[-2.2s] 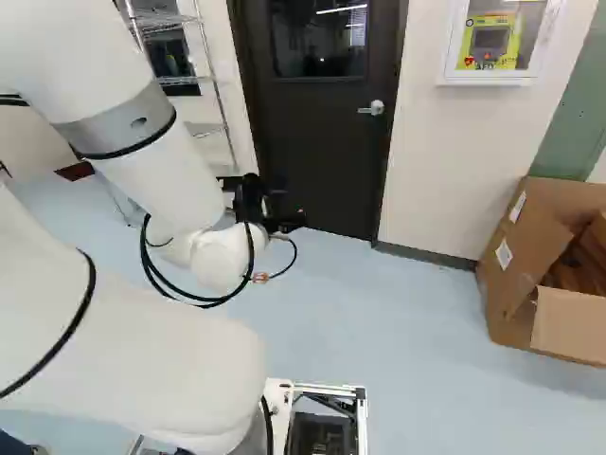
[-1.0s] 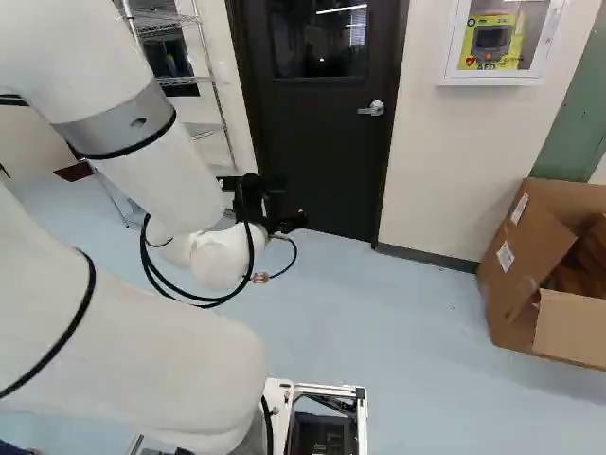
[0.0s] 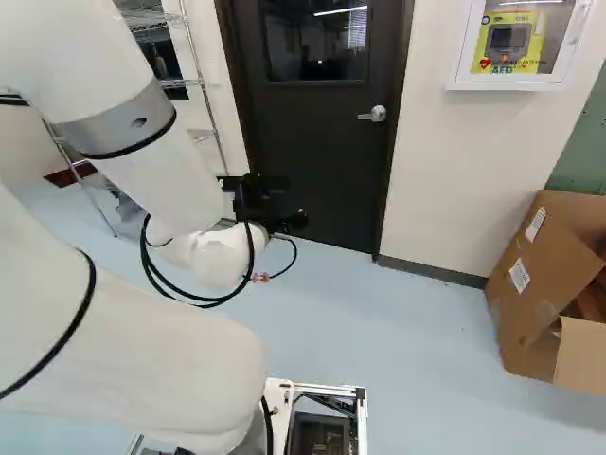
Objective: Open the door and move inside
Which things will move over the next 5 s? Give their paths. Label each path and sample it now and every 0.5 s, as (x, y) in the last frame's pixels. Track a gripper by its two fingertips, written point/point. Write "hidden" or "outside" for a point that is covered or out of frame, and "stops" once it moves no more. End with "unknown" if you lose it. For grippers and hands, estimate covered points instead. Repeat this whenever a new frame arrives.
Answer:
dark door with window and lever handle: (316, 112) (307, 116) (297, 121) (281, 125) (256, 131) (235, 136) (221, 142) (214, 147) (210, 150) stops

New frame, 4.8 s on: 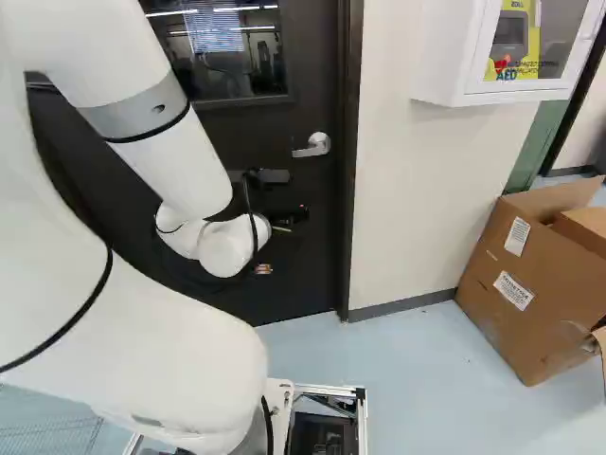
black two-finger gripper: (255, 200)/(303, 206) (256, 188)/(303, 193) (258, 173)/(304, 179) (259, 160)/(304, 165) (259, 147)/(304, 151) (260, 134)/(304, 137) (262, 125)/(304, 128) (266, 126)/(305, 128) (269, 134)/(307, 136) (273, 144)/(309, 146) (278, 155)/(314, 157)

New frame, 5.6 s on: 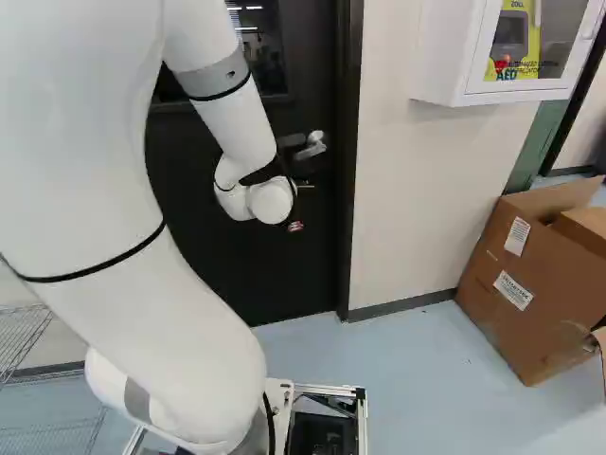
dark door with window and lever handle: (210, 150) (210, 150) (210, 150) (210, 149) (207, 148) (204, 146) (202, 145) stops
black two-finger gripper: (284, 168)/(319, 170) (286, 172)/(320, 174) (288, 169)/(321, 171) (291, 164)/(322, 166) (293, 160)/(322, 161) (295, 155)/(321, 157) (294, 153)/(320, 155) (290, 153)/(316, 155) (287, 153)/(312, 155) (279, 156)/(307, 159) (271, 161)/(301, 164)

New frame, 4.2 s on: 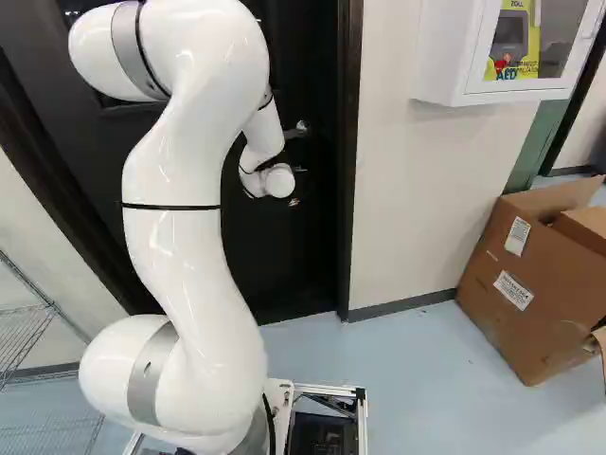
dark door with window and lever handle: (199, 144) (199, 144) (199, 144) (199, 144) (199, 144) (199, 144) (199, 145) (200, 146) (199, 149) (185, 156) (167, 165)
black two-finger gripper: (284, 154)/(311, 155) (276, 158)/(304, 161) (267, 163)/(298, 166) (260, 170)/(294, 173) (257, 179)/(296, 183) (256, 190)/(299, 194) (255, 196)/(301, 201) stops

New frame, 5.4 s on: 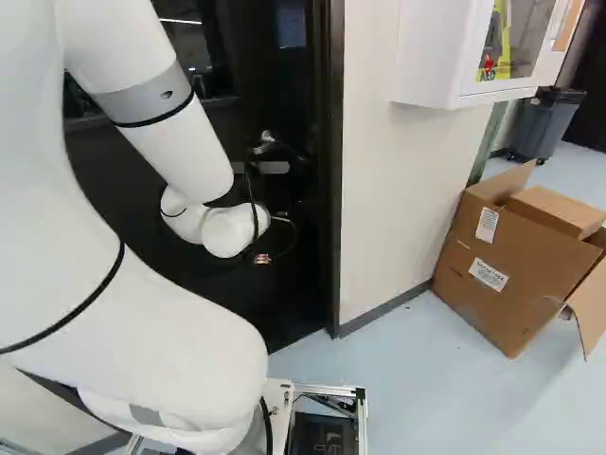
dark door with window and lever handle: (154, 173) (157, 175) (160, 178) (163, 180) (163, 180) (162, 180) (162, 179) (157, 178) (150, 176) (143, 174) (136, 172)
black two-finger gripper: (255, 196)/(301, 201) (255, 196)/(301, 201) (255, 196)/(301, 201) (255, 196)/(301, 201) (256, 192)/(299, 197) (252, 188)/(294, 193) (248, 185)/(288, 189) (241, 181)/(279, 186) (234, 178)/(270, 183) (227, 175)/(260, 179) (219, 171)/(250, 176)

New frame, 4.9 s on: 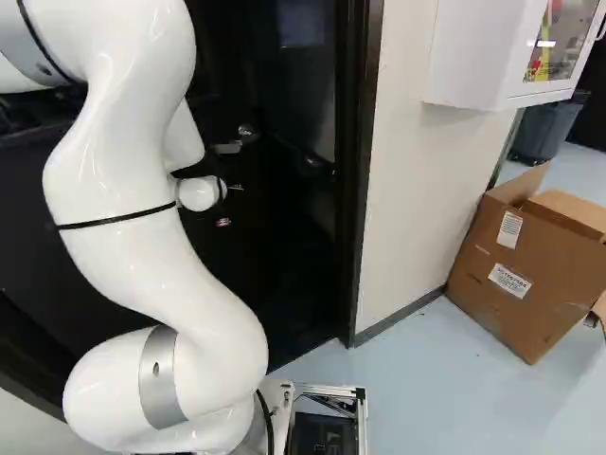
dark door with window and lever handle: (137, 173) (129, 171) (120, 169) (111, 167) (103, 165) (96, 164) (88, 163) (79, 163) (71, 162) (67, 162) (64, 162)
black two-finger gripper: (221, 172)/(252, 176) (213, 170)/(243, 174) (204, 168)/(234, 173) (195, 168)/(224, 173) (186, 168)/(213, 173) (176, 168)/(203, 173) (164, 169)/(190, 174) (152, 171)/(179, 176) (141, 174)/(168, 179) stops

